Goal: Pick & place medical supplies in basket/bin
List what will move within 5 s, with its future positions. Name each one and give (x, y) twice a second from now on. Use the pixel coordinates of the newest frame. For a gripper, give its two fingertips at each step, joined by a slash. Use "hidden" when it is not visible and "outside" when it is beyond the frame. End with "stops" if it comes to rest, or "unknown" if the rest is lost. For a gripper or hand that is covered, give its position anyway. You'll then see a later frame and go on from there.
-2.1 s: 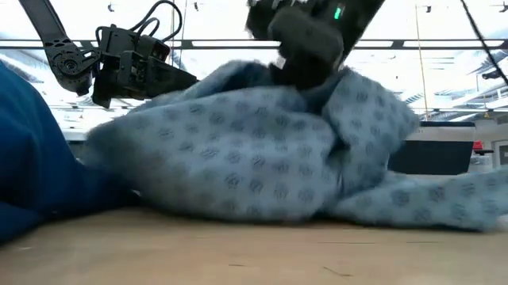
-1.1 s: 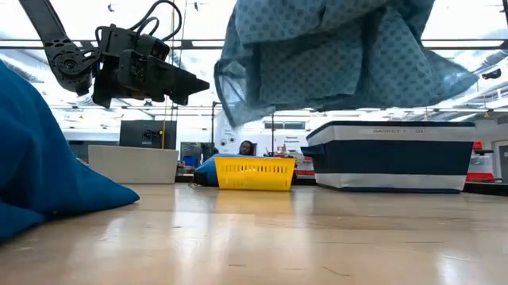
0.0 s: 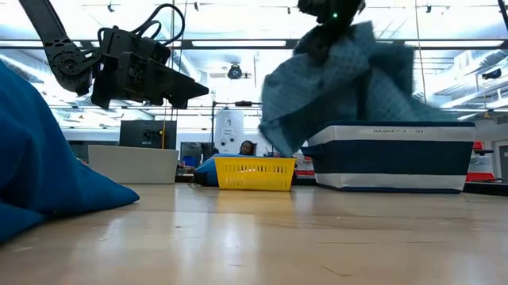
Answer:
light blue patterned gown: (348, 89) (352, 105) (357, 122) (361, 139) (355, 138) (353, 138) (353, 138) (353, 138) (361, 140) (371, 143) (373, 144)
robot's right gripper: (319, 45)/(320, 45) (346, 94)/(347, 93) (378, 141)/(379, 141) (406, 189)/(406, 189) (386, 180)/(391, 179) (377, 170)/(387, 168) (349, 125)/(360, 126) (327, 98)/(329, 99) (321, 122)/(321, 122) (373, 174)/(373, 174) (361, 157)/(361, 157)

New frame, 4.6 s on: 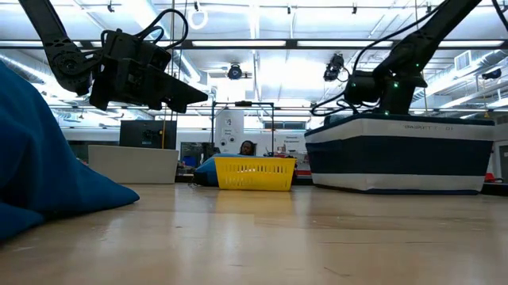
dark blue garment: (38, 165) (38, 165) (38, 165) (38, 165) (38, 165) (38, 165) (38, 165) (38, 170) (70, 164) (131, 156) (198, 154)
robot's left gripper: (207, 96)/(194, 89) (207, 97)/(193, 90) (206, 97)/(193, 90) (206, 97)/(192, 89) (199, 82)/(171, 67) (165, 93)/(116, 62) (47, 45)/outside outside (52, 205)/outside (167, 180)/(165, 183) (216, 119)/(216, 121)
robot's right gripper: (372, 173)/(372, 173) (358, 152)/(358, 152) (346, 117)/(346, 117) (303, 78)/(303, 78) (299, 50)/(299, 50) (322, 56)/(322, 56) (341, 77)/(341, 77) (342, 77)/(342, 77) (343, 78)/(343, 78) (338, 78)/(338, 78) (294, 85)/(293, 85)

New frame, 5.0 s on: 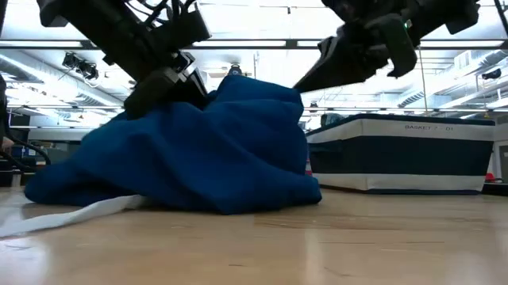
dark blue garment: (198, 154) (211, 149) (223, 144) (228, 138) (230, 134) (231, 134) (224, 117) (251, 101) (278, 84) (308, 89) (341, 108)
robot's left gripper: (216, 119)/(216, 121) (229, 114)/(229, 117) (251, 91)/(251, 93) (273, 77)/(273, 77) (279, 66)/(278, 66) (279, 63)/(278, 64) outside outside (232, 12)/(221, 0) (231, 16)/(217, 3) (231, 16)/(216, 3)
robot's right gripper: (294, 85)/(293, 85) (290, 90)/(286, 89) (277, 94)/(272, 92) (256, 93)/(256, 89) (256, 94)/(256, 93) (258, 99)/(258, 98) (253, 89)/(252, 88) (255, 85)/(257, 84) (283, 50)/(286, 48) (331, 59)/(335, 55) (345, 76)/(349, 73)

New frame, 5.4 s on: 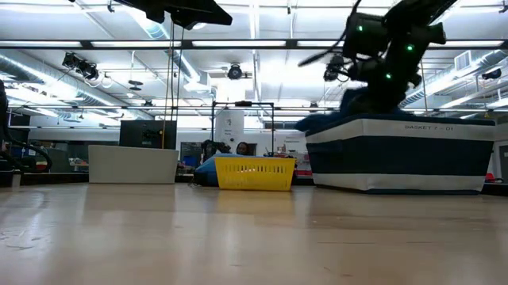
dark blue garment: (367, 123) (378, 129) (389, 136) (387, 130) (387, 126) stops
robot's left gripper: (230, 19)/(215, 6) (230, 18)/(214, 5) (230, 18)/(214, 5) (230, 18)/(214, 5) (229, 19)/(213, 6) (229, 20)/(214, 7) (229, 20)/(213, 7) (229, 21)/(213, 8) (229, 21)/(214, 7) (234, 9)/outside (227, 72)/(208, 58)
robot's right gripper: (369, 120)/(372, 118) (396, 163)/(398, 161) (396, 165)/(405, 159) (381, 134)/(390, 131) (378, 102)/(387, 101) (338, 87)/(342, 88) (288, 35)/(288, 36) outside (390, 3)/(390, 3) (402, 43)/(402, 43) (403, 44)/(403, 44)

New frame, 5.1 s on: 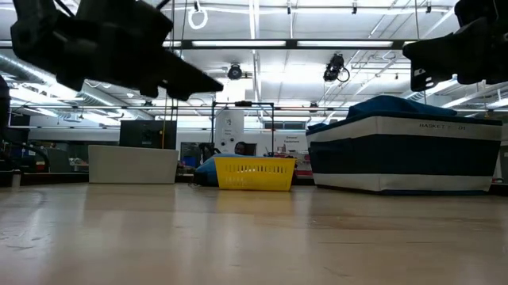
robot's left gripper: (223, 84)/(204, 72) (183, 84)/(172, 76) (168, 86)/(153, 71) (172, 91)/(167, 69) (171, 99)/(162, 77) (164, 106)/(150, 86) (153, 102)/(141, 92) (149, 85)/(140, 76) (150, 84)/(141, 71) (147, 64)/(137, 41) (145, 82)/(138, 66)
robot's right gripper: (403, 44)/(403, 44) (402, 47)/(402, 47) (388, 65)/(388, 65) (376, 82)/(376, 82) (379, 76)/(379, 76) (394, 67)/(394, 67) (435, 46)/(435, 46) (424, 57)/(424, 57) stops

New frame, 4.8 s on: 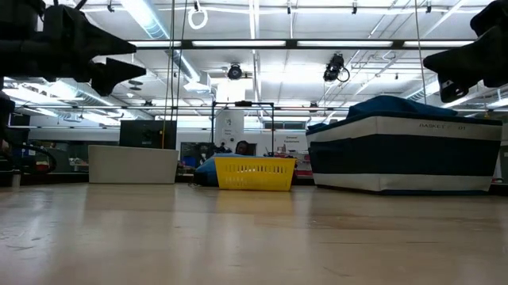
robot's left gripper: (146, 71)/(137, 50) (145, 83)/(138, 68) (145, 87)/(137, 71) (145, 87)/(137, 72) (140, 94)/(146, 85) (138, 81)/(138, 81) (139, 120)/(139, 120) (138, 144)/(138, 144) (143, 145)/(143, 145) (149, 142)/(149, 142) (149, 145)/(149, 145)

